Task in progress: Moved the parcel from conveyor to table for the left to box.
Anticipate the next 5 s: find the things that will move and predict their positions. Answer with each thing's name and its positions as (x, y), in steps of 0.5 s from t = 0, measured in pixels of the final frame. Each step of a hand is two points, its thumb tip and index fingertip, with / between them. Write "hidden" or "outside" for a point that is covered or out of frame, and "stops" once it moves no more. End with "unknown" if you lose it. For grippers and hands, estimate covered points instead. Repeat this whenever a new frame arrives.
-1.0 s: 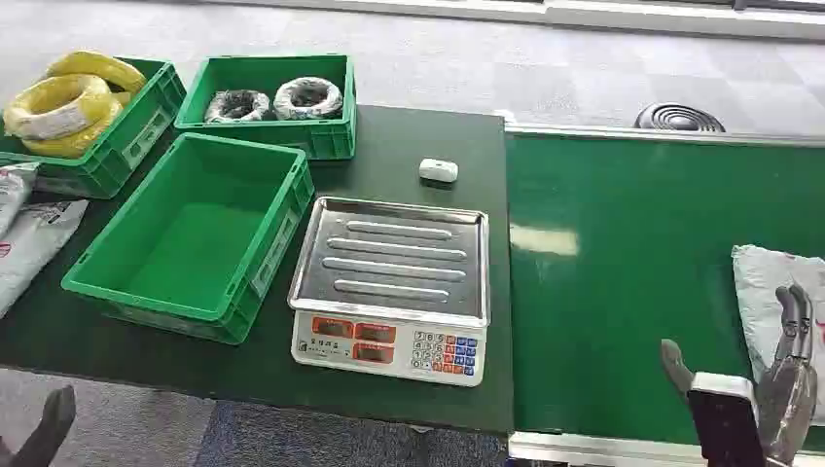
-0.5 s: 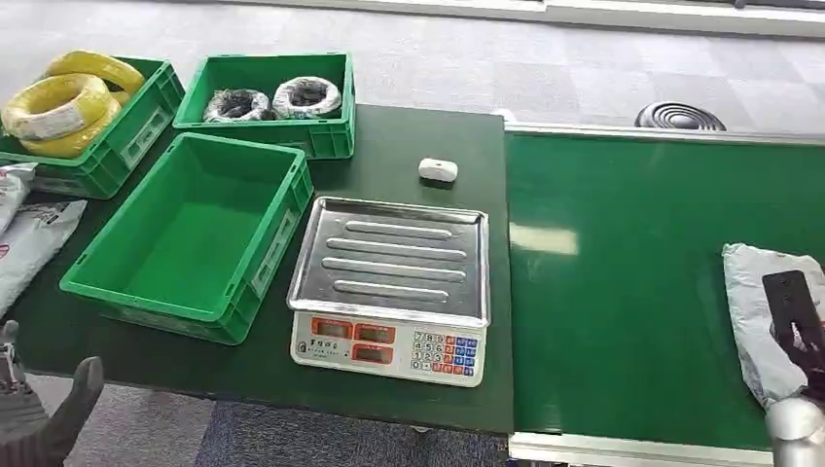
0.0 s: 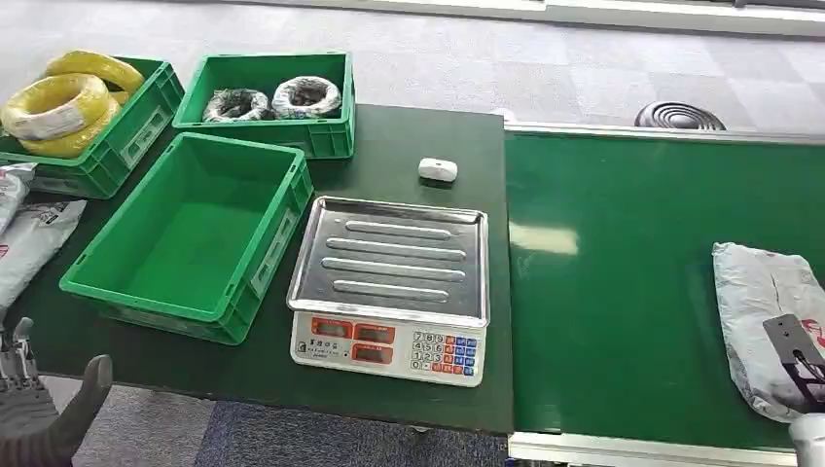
grey plastic parcel with red print: (772, 332) (767, 330) (759, 329) (752, 326) (753, 286) (702, 237) (555, 236) (439, 236) (442, 243) (446, 248) (451, 259)
left robot hand: (102, 360)/(25, 323) (101, 359)/(22, 323) (104, 362)/(24, 324) (100, 365)/(20, 325) (95, 364)/(14, 324) (94, 357)/(11, 317) (97, 345)/(13, 308) (98, 333)/(13, 299) (91, 319)/(6, 284) (108, 280)/(29, 226) (244, 233)/(166, 129)
right robot hand: (781, 384)/(823, 338) (776, 390)/(823, 344) (760, 389)/(823, 348) (756, 374)/(805, 346) (757, 314)/(794, 285) (711, 253)/(743, 219) (587, 253)/(608, 212) (489, 257)/(501, 204) (497, 277)/(504, 191) (503, 293)/(506, 190) (522, 313)/(532, 210)

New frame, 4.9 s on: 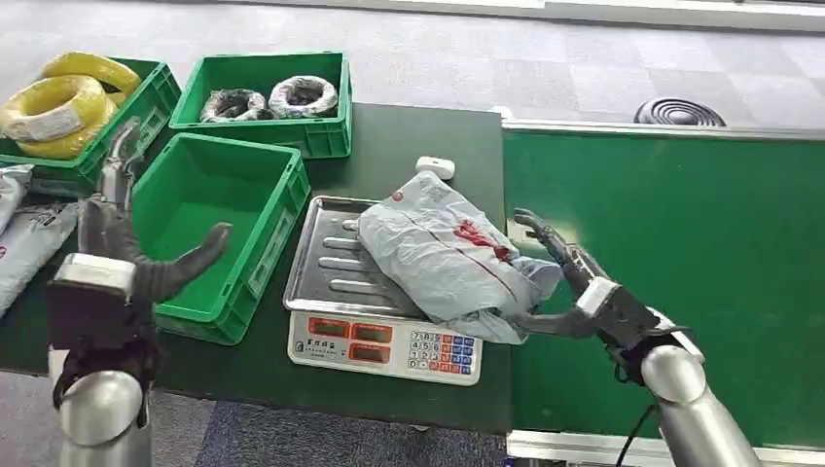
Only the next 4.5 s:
grey plastic parcel with red print: (451, 259) (451, 259) (452, 260) (455, 261) (457, 262) (460, 262) (423, 238) (328, 177) (135, 129) (157, 208)
left robot hand: (224, 228)/(134, 123) (315, 251)/(284, 161) (377, 275)/(381, 217) (413, 276)/(421, 217) (435, 279)/(443, 226) (438, 283)/(440, 249) (394, 257)/(388, 236) (280, 186)/(261, 167) (106, 139)/(77, 125) (147, 217)/(109, 194)
right robot hand: (513, 317)/(518, 215) (576, 291)/(617, 190) (687, 264)/(792, 178) (685, 269)/(789, 187) (683, 271)/(785, 191) (681, 270)/(779, 189) (678, 271)/(774, 193) (676, 279)/(771, 206) (668, 288)/(761, 215) (655, 296)/(738, 226)

